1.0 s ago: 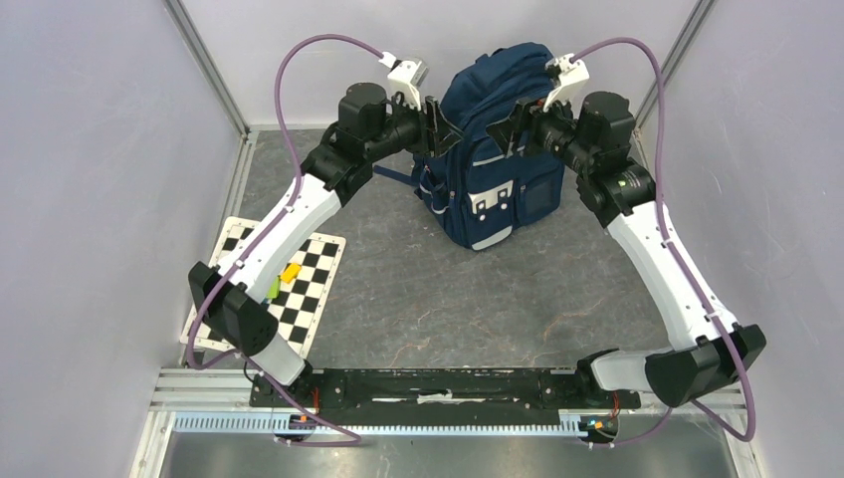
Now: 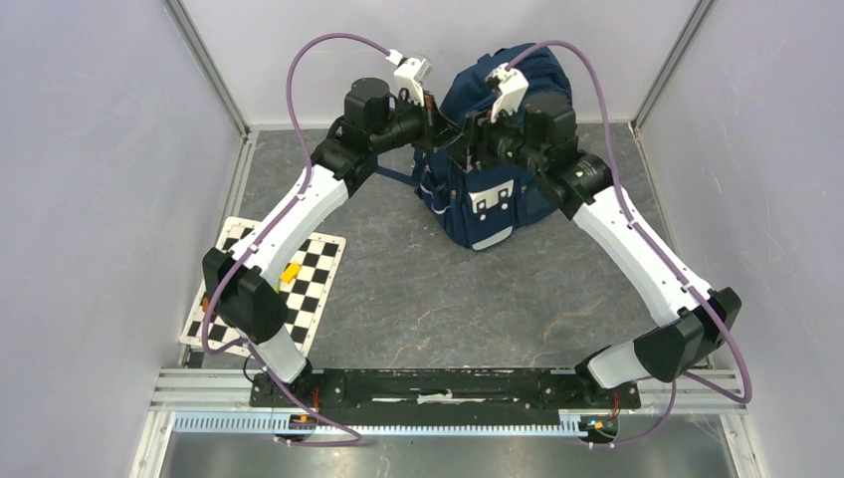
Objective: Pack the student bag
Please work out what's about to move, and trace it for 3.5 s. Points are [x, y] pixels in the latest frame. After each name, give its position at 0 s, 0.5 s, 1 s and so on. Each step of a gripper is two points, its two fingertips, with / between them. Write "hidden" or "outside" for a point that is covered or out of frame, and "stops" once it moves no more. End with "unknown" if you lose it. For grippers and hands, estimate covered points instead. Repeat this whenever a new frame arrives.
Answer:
robot's left gripper: [462, 130]/[462, 130] [463, 130]/[463, 130] [463, 130]/[463, 130] [463, 130]/[463, 130] [463, 130]/[463, 130] [462, 129]/[462, 129] [365, 145]/[399, 146] [260, 196]/[301, 180]
robot's right gripper: [446, 148]/[466, 140] [457, 128]/[483, 119] [482, 132]/[504, 126] [476, 135]/[494, 130] [450, 148]/[466, 143] [446, 186]/[466, 178] [525, 135]/[566, 125] [570, 199]/[613, 200]

